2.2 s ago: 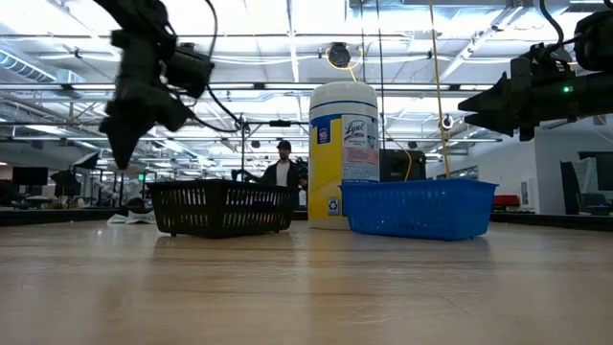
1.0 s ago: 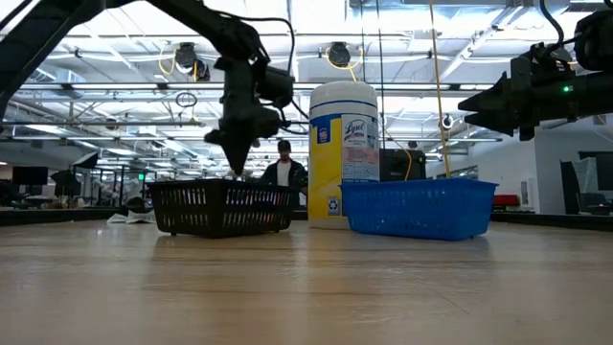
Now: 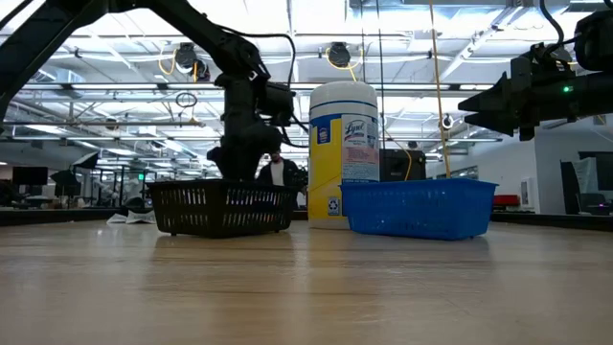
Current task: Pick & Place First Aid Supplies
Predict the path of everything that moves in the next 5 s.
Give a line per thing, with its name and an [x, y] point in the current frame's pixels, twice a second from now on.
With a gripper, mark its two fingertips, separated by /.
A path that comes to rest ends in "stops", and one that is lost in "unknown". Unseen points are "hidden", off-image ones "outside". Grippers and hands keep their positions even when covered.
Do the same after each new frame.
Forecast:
white first aid packet: [142, 217] [142, 217] [142, 217] [141, 217] [141, 217] [132, 206] [117, 188] [153, 164] [189, 152] [225, 154] hidden
robot's left gripper: [231, 194]/[244, 190] [220, 174]/[227, 168] [163, 180]/[165, 180] [138, 193]/[139, 195] [142, 222]/[144, 226] [139, 225]/[139, 225] [111, 189]/[111, 189] [125, 155]/[125, 155] [197, 149]/[197, 149] [224, 157]/[224, 157] [234, 194]/[235, 194]

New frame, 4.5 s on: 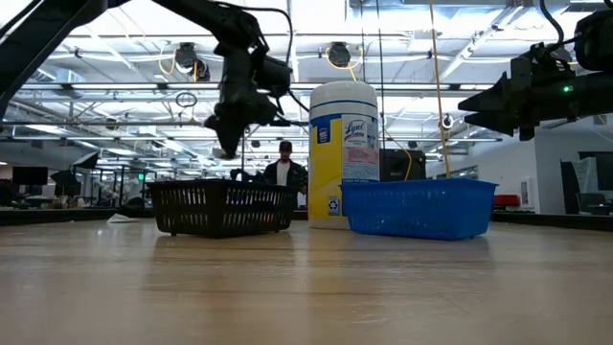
white first aid packet: [121, 219] [121, 219] [121, 219] [121, 219] [121, 219] [121, 219] [121, 219] [121, 218] [123, 209] [132, 186] [152, 164]
robot's left gripper: [224, 157]/[224, 157] [234, 194]/[235, 194] [230, 195]/[239, 193] [218, 185]/[238, 183] [191, 177]/[213, 175] [129, 178]/[153, 178] [101, 191]/[127, 192] [103, 218]/[132, 219] [117, 224]/[132, 225] [128, 194]/[129, 194] [140, 169]/[141, 169]

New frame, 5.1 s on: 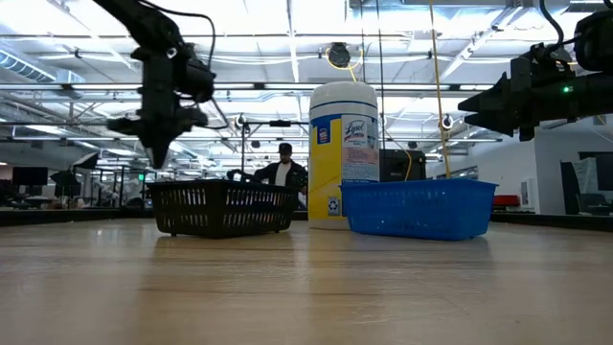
white first aid packet: [157, 160] [219, 161] [230, 171] hidden hidden hidden hidden hidden hidden hidden hidden
robot's left gripper: [152, 168]/[152, 168] [214, 168]/[214, 168] [225, 179]/[226, 179] [222, 197]/[228, 196] [220, 190]/[236, 187] [220, 178]/[233, 174] [195, 180]/[211, 178] [180, 196]/[196, 195] [179, 220]/[194, 220] [184, 213]/[185, 213] [178, 173]/[179, 173]

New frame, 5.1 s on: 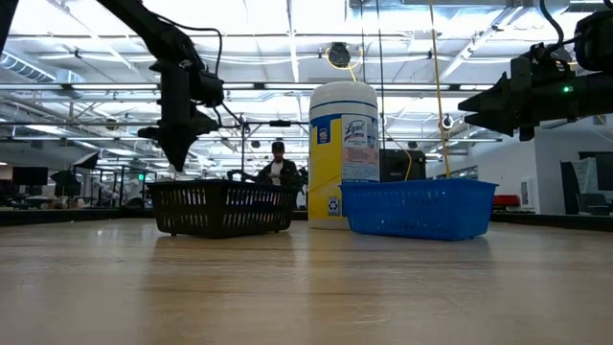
small flat packet: [177, 171] [209, 157] [239, 155] hidden hidden hidden hidden hidden hidden hidden hidden
robot's left gripper: [175, 172]/[176, 172] [206, 159]/[207, 159] [237, 158]/[238, 158] [225, 192]/[227, 192] [230, 180]/[242, 179] [239, 137]/[257, 132] [226, 100]/[241, 86] [183, 117]/[194, 97] [166, 152]/[177, 130] [163, 142]/[171, 119] [161, 114]/[165, 91]

